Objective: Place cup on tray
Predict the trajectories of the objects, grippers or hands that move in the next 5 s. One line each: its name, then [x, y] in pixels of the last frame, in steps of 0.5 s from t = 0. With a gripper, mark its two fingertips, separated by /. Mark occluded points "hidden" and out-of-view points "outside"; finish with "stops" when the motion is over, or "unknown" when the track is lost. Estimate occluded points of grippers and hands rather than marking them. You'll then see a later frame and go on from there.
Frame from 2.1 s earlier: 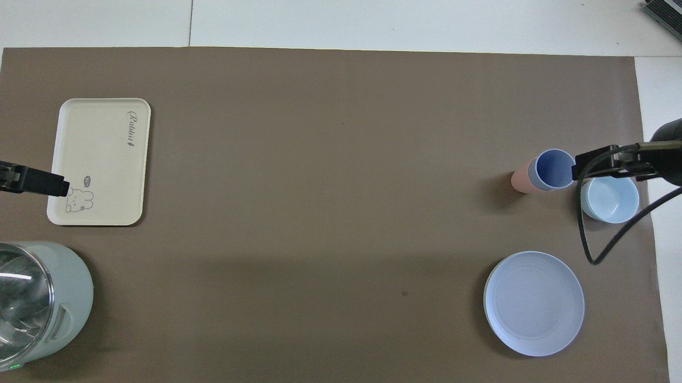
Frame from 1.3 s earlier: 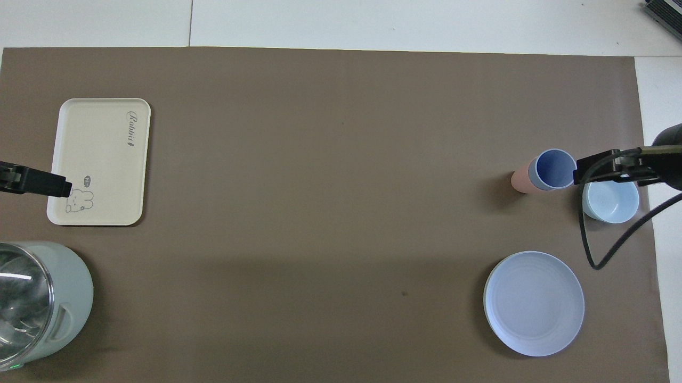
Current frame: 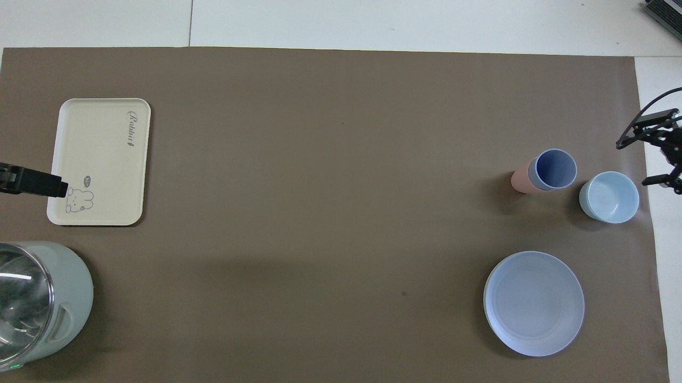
blue cup: [545, 172] [545, 172] [544, 172] [543, 175] [543, 176] [536, 175] [458, 169] [384, 157] [336, 144] [319, 147] [319, 147]
pink cup: [535, 176] [535, 176] [535, 176] [534, 178] [534, 179] [527, 178] [456, 172] [389, 162] [343, 152] [327, 155] [327, 155]
robot's left gripper: [61, 188]/[1, 180] [61, 188]/[1, 180] [62, 188]/[1, 180] [62, 188]/[1, 180] [62, 188]/[1, 180] [62, 188]/[1, 180] [62, 188]/[1, 180] [64, 186]/[3, 181] [188, 145]/[141, 165] [296, 141]/[263, 164] [301, 137]/[280, 152]
robot's right gripper: [643, 179]/[620, 142] [596, 181]/[578, 145] [561, 188]/[548, 153] [549, 200]/[534, 166] [542, 195]/[530, 160] [527, 197]/[515, 163] [467, 196]/[455, 166] [386, 184]/[382, 150] [341, 177]/[344, 142] [328, 180]/[331, 144] [329, 179]/[331, 143]

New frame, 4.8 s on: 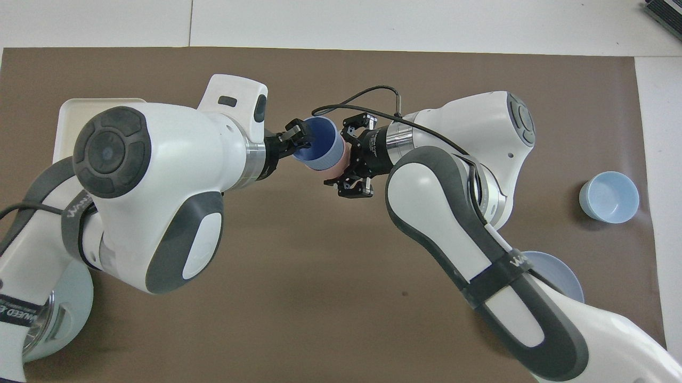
blue cup: [319, 147] [319, 147] [260, 131] [178, 122] [86, 139] [85, 159] [95, 159] stops
pink cup: [327, 155] [327, 155] [341, 150] [368, 148] [436, 155] [512, 169] [526, 175] stops
robot's left gripper: [305, 139]/[273, 160] [298, 144]/[294, 146] [276, 136]/[273, 138] [129, 117]/[126, 119] [24, 150]/[21, 151] [66, 154]/[63, 154] [81, 150]/[61, 154] [30, 154]/outside [75, 178]/[18, 172] [92, 184]/[34, 179] [69, 189]/[5, 184]
robot's right gripper: [329, 179]/[331, 143] [330, 179]/[332, 144] [329, 179]/[331, 143] [372, 168]/[375, 135] [445, 176]/[444, 144] [503, 188]/[504, 156] [511, 191]/[512, 160] [511, 193]/[512, 162] [518, 196]/[520, 159] [536, 196]/[538, 160] [580, 193]/[573, 157]

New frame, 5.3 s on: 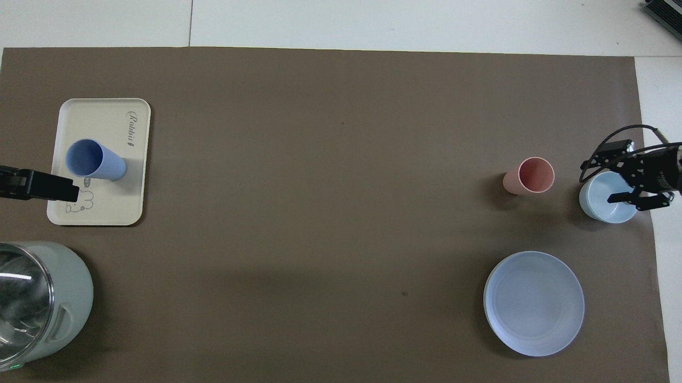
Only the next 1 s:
robot's right gripper: [609, 197]/[583, 167] [584, 198]/[542, 181] [593, 171]/[540, 164]

